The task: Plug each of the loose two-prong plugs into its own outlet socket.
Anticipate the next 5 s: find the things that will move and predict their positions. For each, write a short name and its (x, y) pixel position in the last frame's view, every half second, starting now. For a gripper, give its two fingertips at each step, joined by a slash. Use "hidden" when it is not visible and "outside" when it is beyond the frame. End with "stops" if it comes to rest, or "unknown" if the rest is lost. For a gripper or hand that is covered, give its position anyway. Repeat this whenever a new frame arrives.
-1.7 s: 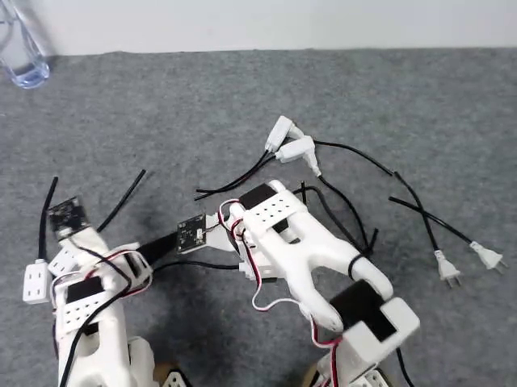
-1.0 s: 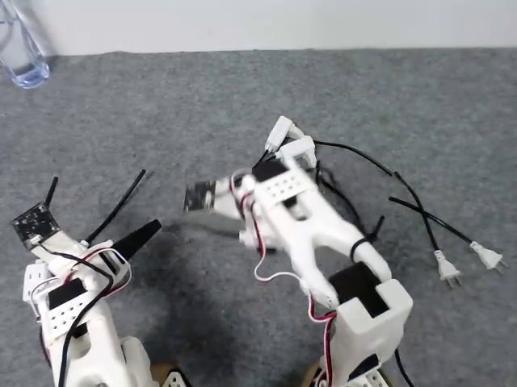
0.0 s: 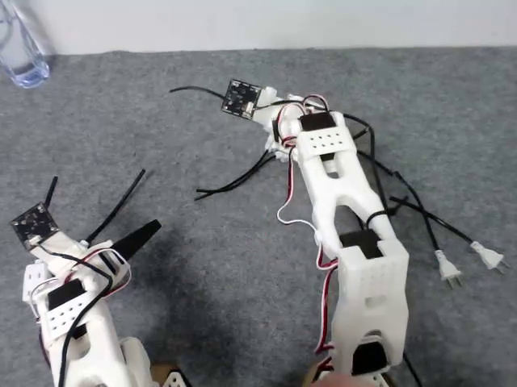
left gripper: (105, 256)/(159, 223) (108, 255)/(164, 223) (110, 255)/(166, 223) (111, 255)/(168, 227) (114, 258)/(173, 239) (102, 262)/(163, 256) (61, 256)/(124, 265) (31, 253)/(77, 283) (44, 246)/(83, 274) (57, 249)/(95, 281) (61, 247)/(93, 277)
right gripper: (301, 145)/(311, 127) (307, 139)/(318, 100) (308, 147)/(325, 106) (313, 179)/(337, 146) (331, 237)/(358, 210) (334, 259)/(360, 231) (333, 258)/(358, 228) stops

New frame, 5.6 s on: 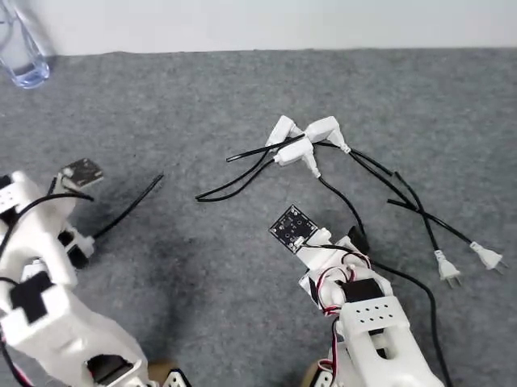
white outlet socket with black cord: (74, 251) hidden hidden hidden hidden (272, 273) stops
left gripper: (65, 239)/(84, 264) (130, 243)/(144, 268) (195, 246)/(203, 273) (249, 249)/(254, 279) (260, 254)/(268, 293) (271, 258)/(282, 308) (225, 227)/(252, 256) (166, 206)/(206, 209) (122, 249)/(158, 247) (127, 253)/(162, 247) (135, 252)/(170, 248)
right gripper: (331, 257)/(356, 227) (359, 258)/(391, 235) (386, 259)/(426, 244) (409, 259)/(455, 250) (412, 257)/(459, 248) (416, 254)/(464, 246) (425, 252)/(475, 243) (434, 249)/(487, 239) (438, 249)/(491, 230) (429, 257)/(474, 245) (425, 267)/(463, 261)

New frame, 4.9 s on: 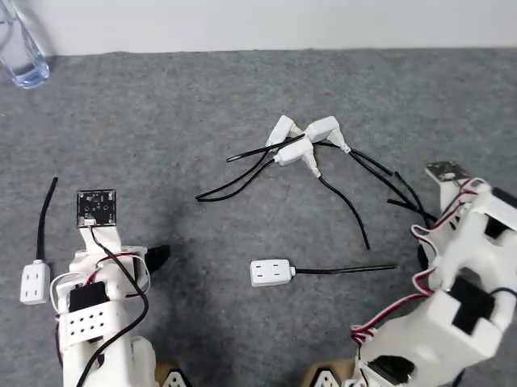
white plug with black cord: hidden hidden hidden hidden (400, 280) (406, 295) hidden hidden hidden (418, 310) (420, 307)
right gripper: (425, 267)/(464, 260) (427, 267)/(458, 264) (431, 268)/(455, 270) (419, 268)/(438, 278) (400, 269)/(417, 287) (399, 278)/(423, 297) (408, 272)/(437, 291) (423, 292)/(445, 282) (460, 313)/(439, 282) (432, 317)/(402, 291) (426, 316)/(399, 295)

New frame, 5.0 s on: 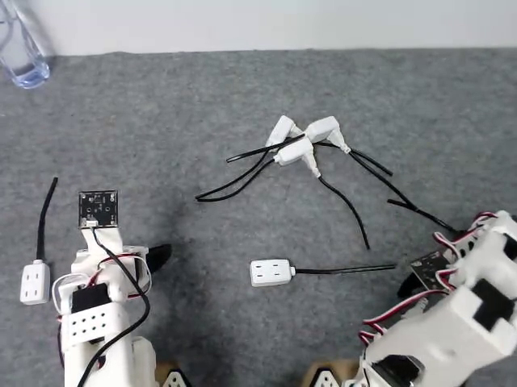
white plug with black cord: (420, 307) (420, 307) (423, 308) hidden hidden hidden (339, 233) (339, 235) (341, 244) (345, 241) (345, 238)
right gripper: (426, 316)/(399, 295) (429, 314)/(403, 294) (430, 314)/(412, 296) (429, 314)/(416, 297) (422, 297)/(412, 276) (378, 265)/(375, 245) (349, 244)/(350, 224) (349, 246)/(350, 226) (350, 254)/(350, 234) (353, 252)/(354, 231) (353, 250)/(354, 228)

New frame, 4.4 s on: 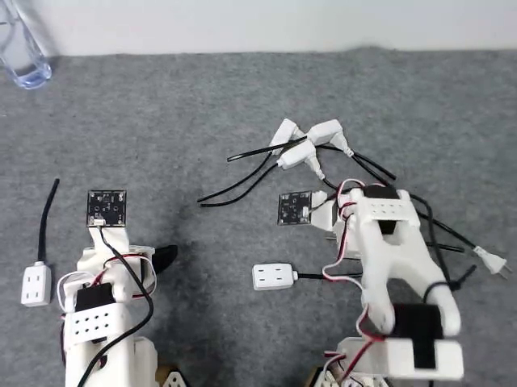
white plug with black cord: (345, 241) (345, 238) (345, 235) (344, 235) (344, 235) (344, 235) (343, 237) (340, 246) (333, 254) (320, 257) (303, 264)
left gripper: (141, 251)/(177, 248) (141, 251)/(177, 248) (141, 251)/(177, 248) (141, 251)/(177, 248) (141, 251)/(177, 248) (141, 251)/(177, 248) (149, 252)/(184, 251) (182, 253)/(219, 262) (206, 241)/(258, 250) (224, 238)/(281, 248) (231, 239)/(287, 251)
right gripper: (353, 252)/(354, 231) (353, 250)/(354, 228) (353, 248)/(355, 225) (352, 249)/(353, 222) (346, 249)/(347, 221) (345, 249)/(346, 223) (343, 248)/(345, 227) (340, 257)/(342, 235) (335, 265)/(338, 243) (323, 269)/(326, 247) (306, 275)/(308, 254)

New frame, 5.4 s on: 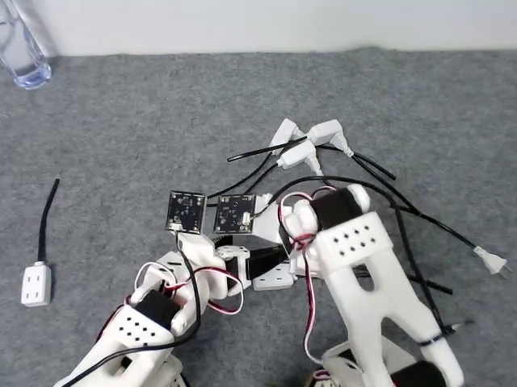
white plug with black cord: (301, 263) hidden hidden hidden (283, 261) (271, 263) hidden (270, 267) (268, 267) (266, 269) (269, 271)
left gripper: (231, 237)/(287, 251) (231, 241)/(288, 256) (207, 236)/(259, 248) (183, 231)/(230, 239) (99, 248)/(135, 223) stops
right gripper: (305, 274)/(307, 252) (309, 277)/(312, 256) (309, 276)/(312, 255) (309, 275)/(312, 254) (285, 273)/(287, 251) (275, 275)/(275, 253) (270, 281)/(269, 259) (273, 278)/(272, 257) (273, 276)/(272, 255) (270, 278)/(269, 257) (272, 282)/(271, 260)

